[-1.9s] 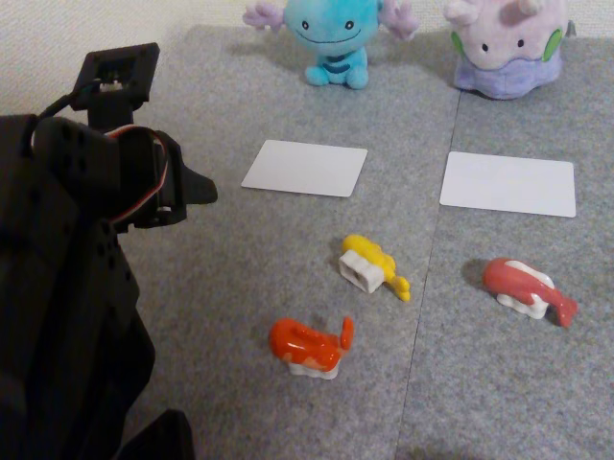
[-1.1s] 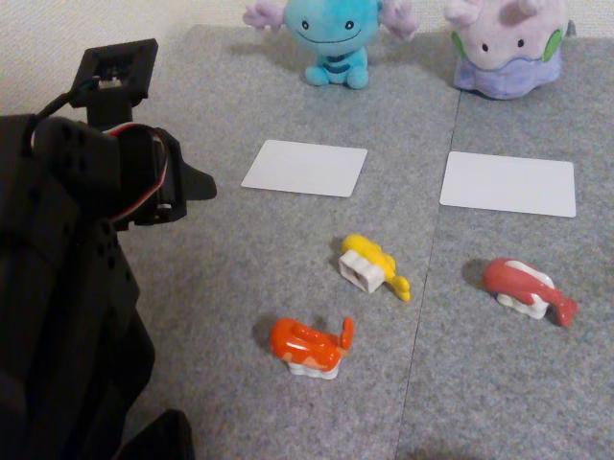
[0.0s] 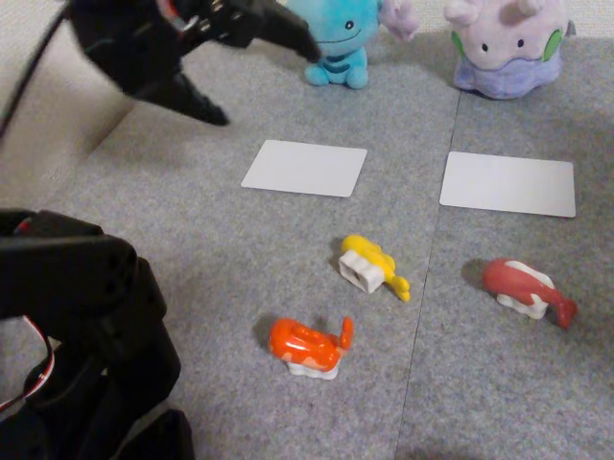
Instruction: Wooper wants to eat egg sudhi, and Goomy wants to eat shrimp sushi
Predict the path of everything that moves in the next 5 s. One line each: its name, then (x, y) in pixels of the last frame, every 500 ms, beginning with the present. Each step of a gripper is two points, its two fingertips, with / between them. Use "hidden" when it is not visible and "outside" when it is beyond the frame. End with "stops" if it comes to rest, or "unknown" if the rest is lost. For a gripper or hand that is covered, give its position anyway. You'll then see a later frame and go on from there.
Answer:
yellow egg sushi toy: (372, 265) (372, 265) (372, 265) (373, 265) (374, 265) (380, 260) (370, 260) (315, 218) (267, 152) (277, 155) (287, 159)
black robot gripper: (226, 123)/(317, 58) (296, 177)/(391, 121) (311, 254)/(394, 213) (332, 272)/(412, 231) (350, 285)/(423, 248) (356, 280)/(410, 255) (347, 279)/(390, 262) (295, 237)/(339, 221) (251, 170)/(292, 156) (263, 169)/(301, 161) (274, 168)/(310, 167)

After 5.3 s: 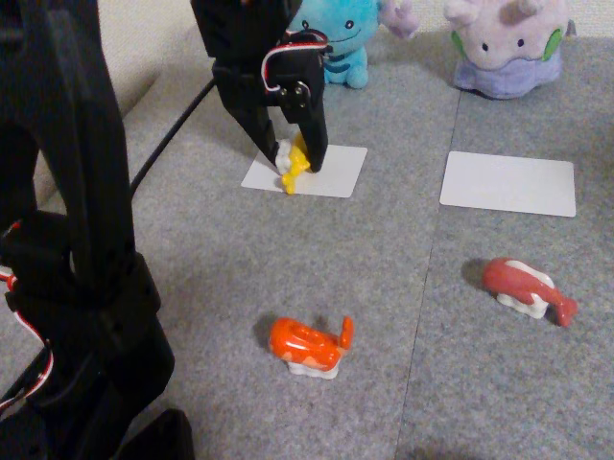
yellow egg sushi toy: (293, 161) (304, 161) (315, 162) (322, 162) (322, 162) (322, 162) hidden hidden hidden hidden hidden
orange shrimp sushi toy: (311, 348) (311, 348) (311, 348) (311, 348) (311, 348) (311, 348) (311, 348) (311, 348) (311, 348) (318, 343) (323, 335)
black robot gripper: (281, 168)/(316, 171) (237, 140)/(296, 130) (193, 112)/(277, 89) (179, 128)/(278, 88) (212, 210)/(309, 149) (245, 291)/(340, 210) (261, 322)/(347, 246) (277, 352)/(354, 283) (286, 373)/(358, 304) (301, 377)/(357, 317) (306, 366)/(345, 329)

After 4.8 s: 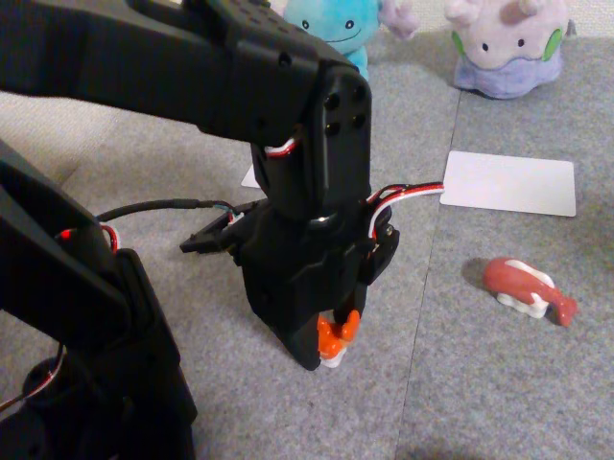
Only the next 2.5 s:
orange shrimp sushi toy: (328, 336) (314, 332) (302, 287) (332, 187) (414, 134) (479, 135)
black robot gripper: (312, 368)/(350, 326) (296, 363)/(337, 335) (285, 316)/(327, 300) (320, 211)/(362, 205) (402, 154)/(444, 152) (463, 157)/(504, 157)

